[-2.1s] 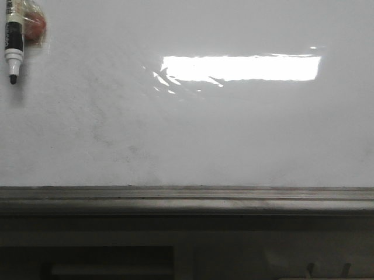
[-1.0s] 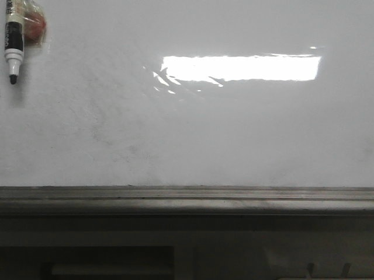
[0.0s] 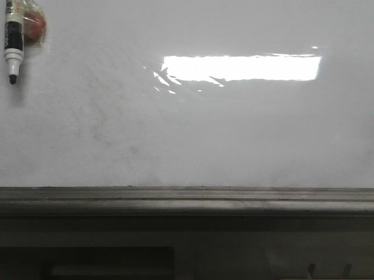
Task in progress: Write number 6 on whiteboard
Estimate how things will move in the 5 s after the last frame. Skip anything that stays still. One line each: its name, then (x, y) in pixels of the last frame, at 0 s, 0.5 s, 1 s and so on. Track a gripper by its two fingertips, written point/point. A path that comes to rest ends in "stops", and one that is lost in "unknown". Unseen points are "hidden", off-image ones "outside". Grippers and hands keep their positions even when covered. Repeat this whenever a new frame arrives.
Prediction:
whiteboard marker with taped red magnet: (19, 28) (19, 28) (19, 28) (20, 24) (16, 12) (25, 19) (23, 43) (26, 45) (32, 47) (83, 2) (244, 6)
left gripper: outside outside outside (45, 28)/(14, 46) (22, 35)/(10, 38) (15, 72)/(4, 65) (8, 102)/(0, 90) (7, 103)/(0, 90) (7, 102)/(0, 89) outside outside
right gripper: outside outside outside outside outside (325, 38)/(295, 5) outside (63, 3)/(87, 14) (42, 7)/(67, 24) outside outside

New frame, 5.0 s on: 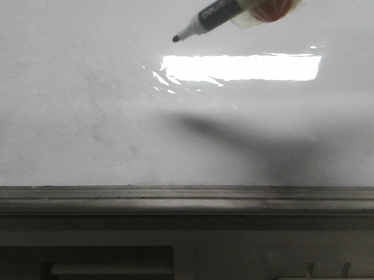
whiteboard marker with taped red magnet: (244, 6) (221, 38) (198, 69) (233, 34) (184, 30) (162, 17) (138, 6) (132, 6) (121, 4) hidden (0, 34)
left gripper: outside outside outside outside outside outside outside (128, 38)/(111, 29) (125, 42)/(109, 31) outside (4, 66)/(0, 65)
right gripper: outside outside (210, 58)/(228, 64) (254, 11)/(271, 21) (206, 3)/(224, 13) outside outside outside outside outside outside

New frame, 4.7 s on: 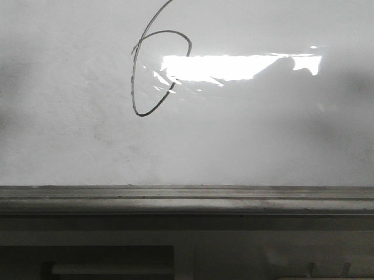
whiteboard marker with taped red magnet: hidden (0, 34) (8, 34) (15, 36) (15, 40) stops
left gripper: outside (4, 66)/(0, 65) (18, 67)/(9, 66) (30, 68)/(16, 66) outside outside outside outside outside outside outside

